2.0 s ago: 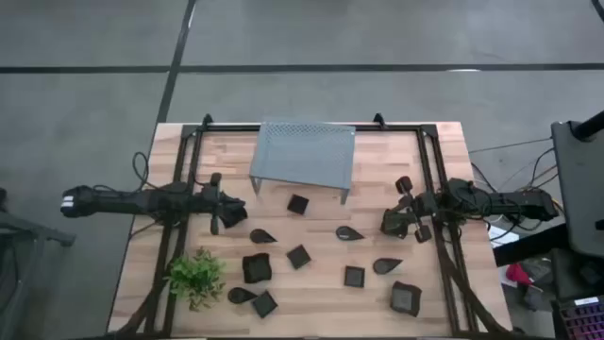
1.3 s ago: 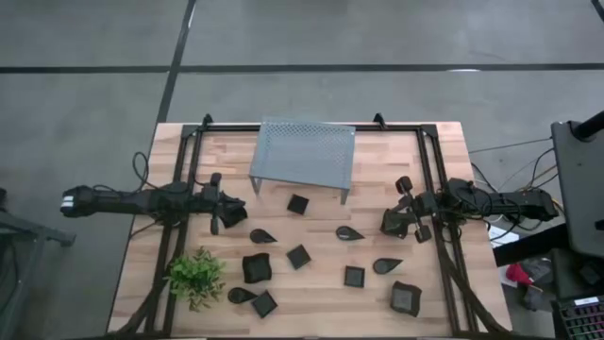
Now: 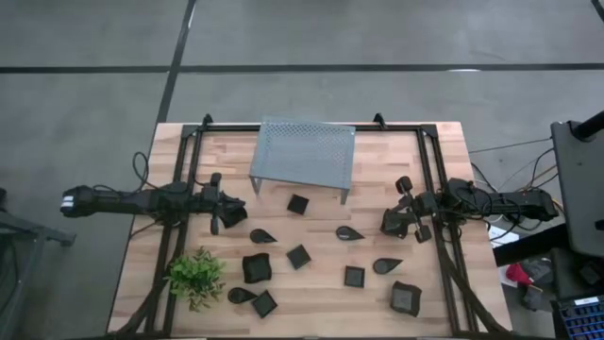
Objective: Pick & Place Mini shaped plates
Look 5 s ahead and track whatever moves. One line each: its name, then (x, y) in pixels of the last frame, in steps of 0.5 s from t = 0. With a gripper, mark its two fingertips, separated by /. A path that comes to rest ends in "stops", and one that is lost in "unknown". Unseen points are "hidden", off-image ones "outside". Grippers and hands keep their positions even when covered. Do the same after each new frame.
black wavy square mini plate: (394, 223) (394, 223) (394, 223) (394, 223) (394, 223) (394, 223) (394, 223) (396, 220) (394, 222) (385, 215) (376, 209)
robot's right gripper: (385, 217)/(385, 216) (387, 216)/(386, 214) (393, 206)/(392, 205) (389, 233)/(388, 232) (382, 247)/(382, 246) (386, 242)/(386, 240) (390, 239)/(392, 232) (392, 235)/(393, 230) (390, 233)/(390, 233) (380, 233)/(380, 233) (372, 220)/(372, 220)

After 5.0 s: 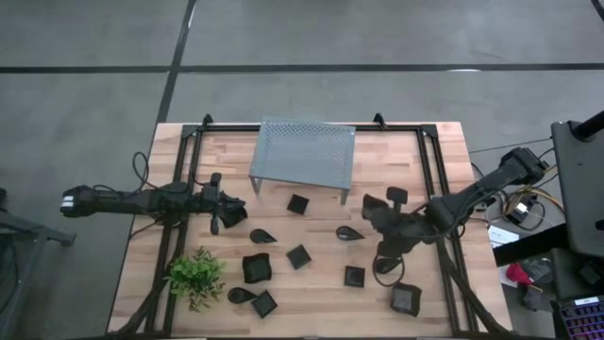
black wavy square mini plate: (376, 209) (359, 177) (348, 156) (345, 149) (343, 142) stops
robot's right gripper: (372, 220)/(372, 220) (353, 193)/(353, 193) (339, 165)/(339, 165) (339, 153)/(339, 153) (338, 152)/(338, 152) (338, 157)/(338, 157) (340, 157)/(340, 157) (336, 159)/(337, 153) (361, 202)/(360, 198) (388, 255)/(388, 251) (402, 298)/(401, 294)

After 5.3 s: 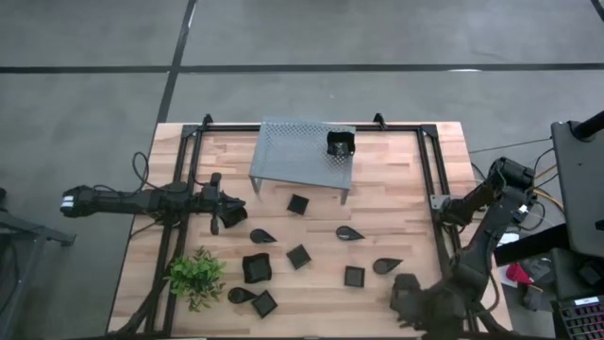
black wavy square mini plate: (406, 298) (406, 298) (406, 298) (402, 301) (400, 301) (397, 294) (394, 289) stops
robot's right gripper: (401, 329)/(400, 325) (400, 317)/(400, 314) (404, 317)/(403, 312) (402, 321)/(401, 315) (399, 322)/(399, 319) (399, 313)/(399, 313) (395, 303)/(395, 303) (395, 305)/(395, 305) (392, 307)/(392, 307) stops

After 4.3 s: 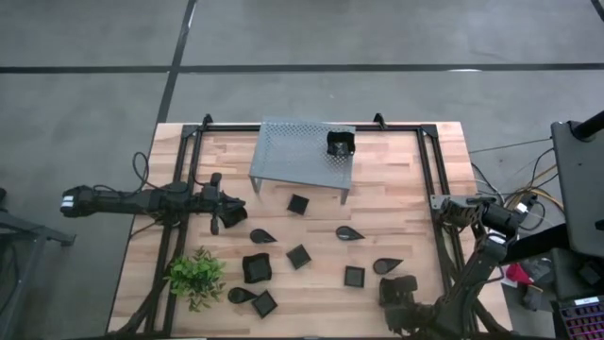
black wavy square mini plate: (394, 293) (392, 290) (390, 287) (385, 278) (369, 244) (356, 200) (347, 153) (343, 134) stops
robot's right gripper: (393, 311)/(393, 307) (395, 311)/(394, 306) (395, 307)/(395, 307) (391, 294)/(391, 294) (371, 267)/(371, 267) (362, 211)/(362, 211) (351, 165)/(351, 165) (342, 146)/(342, 146) stops

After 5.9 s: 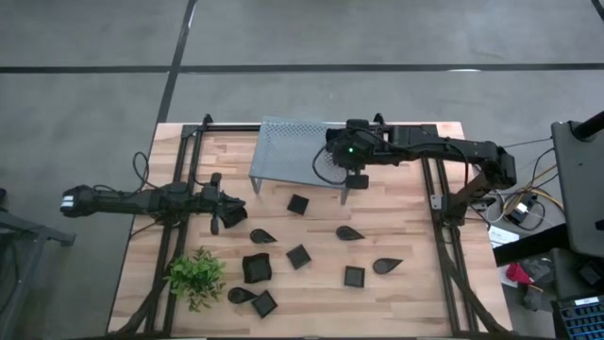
black teardrop mini plate: (386, 265) (386, 265) (386, 265) hidden (386, 265) (386, 265) (386, 265) (386, 265) (377, 255) (362, 237) (347, 220)
robot's right gripper: (342, 159)/(342, 155) (340, 195)/(339, 191) (340, 231)/(338, 227) (369, 269)/(368, 268) (391, 285)/(388, 281) (389, 280)/(386, 273) (389, 276)/(387, 271) (389, 274)/(388, 271) (388, 272)/(388, 272) (380, 271)/(380, 271) (354, 240)/(354, 240)

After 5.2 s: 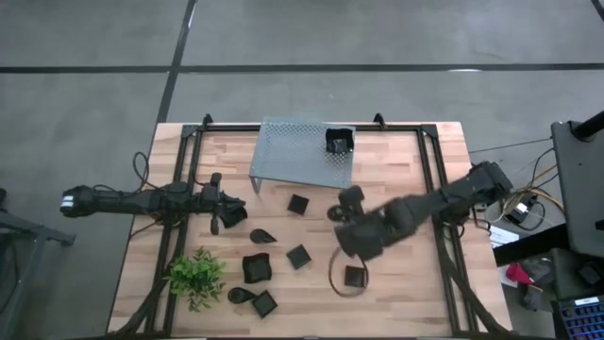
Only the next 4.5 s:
black teardrop mini plate: (341, 212) (338, 195) (335, 178) (333, 165) stops
robot's right gripper: (345, 221)/(345, 221) (333, 179)/(333, 179) (333, 170)/(333, 170) (334, 173)/(334, 173) (334, 174)/(334, 174) (333, 176)/(333, 174) (338, 185)/(338, 180) (347, 242)/(346, 239) (351, 255)/(349, 250) (350, 248)/(348, 240)

